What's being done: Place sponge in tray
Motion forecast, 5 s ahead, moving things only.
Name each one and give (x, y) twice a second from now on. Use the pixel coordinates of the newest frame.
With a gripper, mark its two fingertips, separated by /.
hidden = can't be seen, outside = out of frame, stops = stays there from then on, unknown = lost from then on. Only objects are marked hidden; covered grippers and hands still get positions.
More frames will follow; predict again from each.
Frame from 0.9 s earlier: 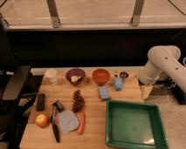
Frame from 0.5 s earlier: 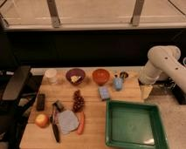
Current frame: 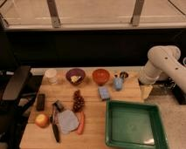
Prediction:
robot's right gripper: (142, 99)/(132, 81) (142, 99)/(132, 81) (142, 99)/(132, 81) (142, 99)/(132, 81) (134, 96)/(124, 80) (117, 97)/(102, 83) (114, 97)/(96, 87) (115, 95)/(96, 86) (117, 95)/(99, 88) stops

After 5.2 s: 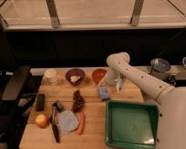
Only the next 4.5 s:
blue sponge: (104, 93) (104, 93) (105, 94) (107, 93) (111, 91) (119, 92) (122, 99) (128, 111) (134, 121) (138, 125)
robot's right gripper: (115, 96)/(98, 88) (112, 96)/(95, 91) (110, 99)/(96, 94) (107, 97)/(102, 95) (113, 92)/(112, 92) (120, 94)/(119, 93) (122, 102)/(120, 101) (128, 114)/(126, 112) (140, 131)/(129, 117) (142, 135)/(132, 119)

